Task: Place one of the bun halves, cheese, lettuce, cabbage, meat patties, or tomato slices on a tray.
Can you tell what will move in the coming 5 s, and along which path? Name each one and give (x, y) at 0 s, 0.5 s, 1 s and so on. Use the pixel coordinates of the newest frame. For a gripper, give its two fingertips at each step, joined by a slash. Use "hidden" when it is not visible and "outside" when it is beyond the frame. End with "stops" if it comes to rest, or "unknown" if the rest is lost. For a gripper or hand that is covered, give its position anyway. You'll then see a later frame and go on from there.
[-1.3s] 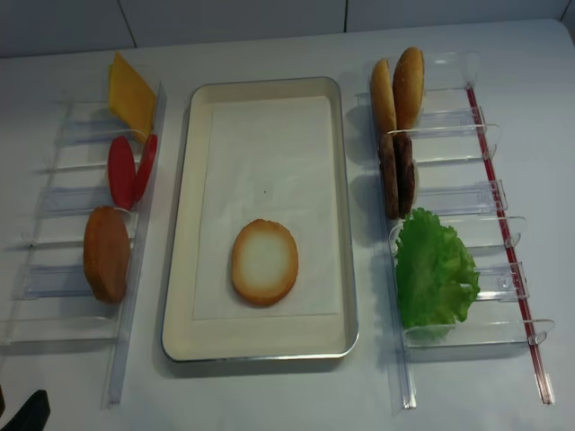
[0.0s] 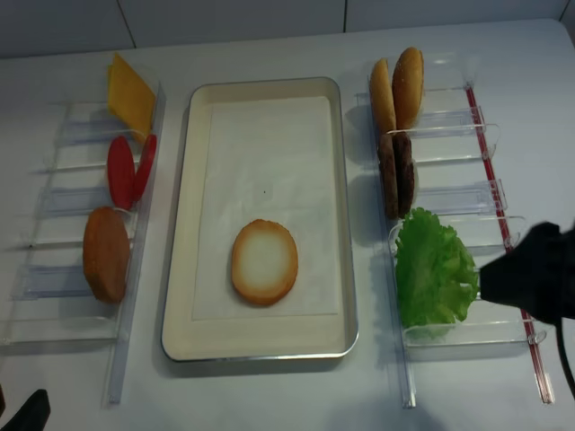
green lettuce leaf: (424, 271) (424, 271) (424, 271) (422, 271) (400, 248) (328, 247) (241, 254) (255, 260) (260, 257) (263, 258) (265, 259)
right gripper: (481, 295)/(482, 274) (435, 301)/(456, 297) (405, 269)/(435, 265) (414, 254)/(423, 254) (397, 221)/(404, 223) (326, 220)/(333, 223) (238, 229)/(244, 234) (261, 233)/(267, 238) (266, 227)/(271, 233) (269, 234)/(281, 230) (272, 240)/(290, 225)

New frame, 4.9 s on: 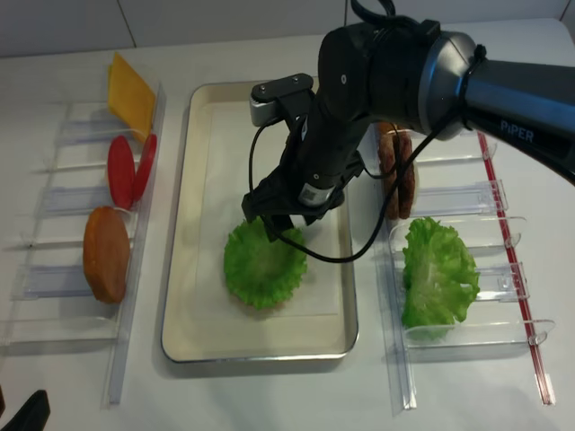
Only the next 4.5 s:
right gripper: (271, 241)/(289, 227) (289, 203)/(307, 187) (314, 145)/(333, 130) (461, 114)/(480, 105) (559, 119)/(573, 113) outside outside outside outside outside

